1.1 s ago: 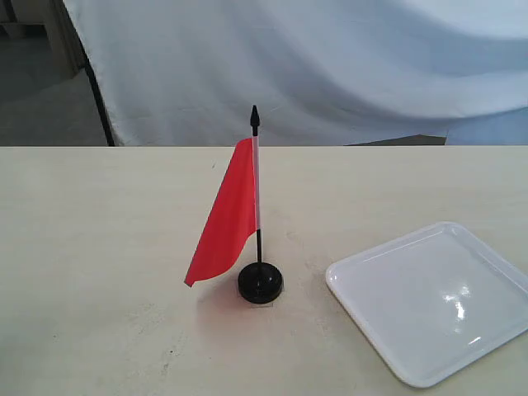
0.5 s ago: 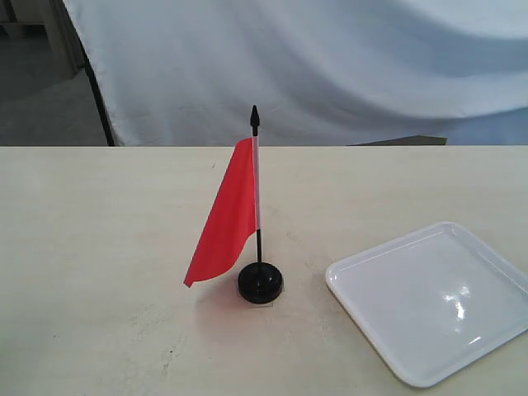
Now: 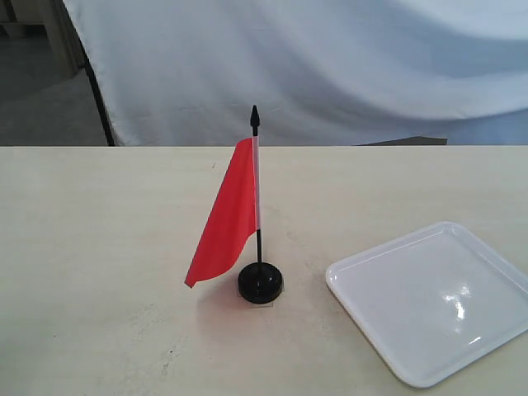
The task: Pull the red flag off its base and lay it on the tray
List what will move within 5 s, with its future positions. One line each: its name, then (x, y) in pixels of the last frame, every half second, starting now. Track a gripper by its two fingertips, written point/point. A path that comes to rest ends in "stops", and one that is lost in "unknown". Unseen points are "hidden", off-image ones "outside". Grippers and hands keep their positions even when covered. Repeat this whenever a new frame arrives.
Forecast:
red flag on pole: (231, 206) (231, 206) (231, 206) (231, 206) (231, 206) (239, 195) (282, 139) (335, 169) (396, 256) (422, 288) (423, 285)
robot's right gripper: outside outside (338, 241)/(338, 241) (286, 273)/(287, 271) (256, 273)/(276, 243) (235, 251)/(242, 242) (274, 193)/(275, 191) (473, 147)/(474, 145) (519, 205)/(518, 203) (497, 272)/(485, 249) (496, 216)/(495, 206)

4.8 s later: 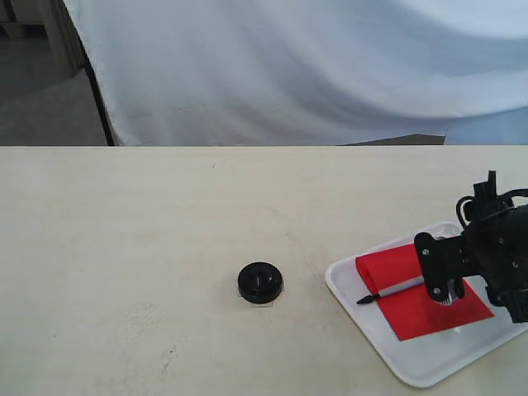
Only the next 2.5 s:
robot's right gripper: (508, 280)/(487, 219) (521, 144)/(521, 144) outside outside outside outside

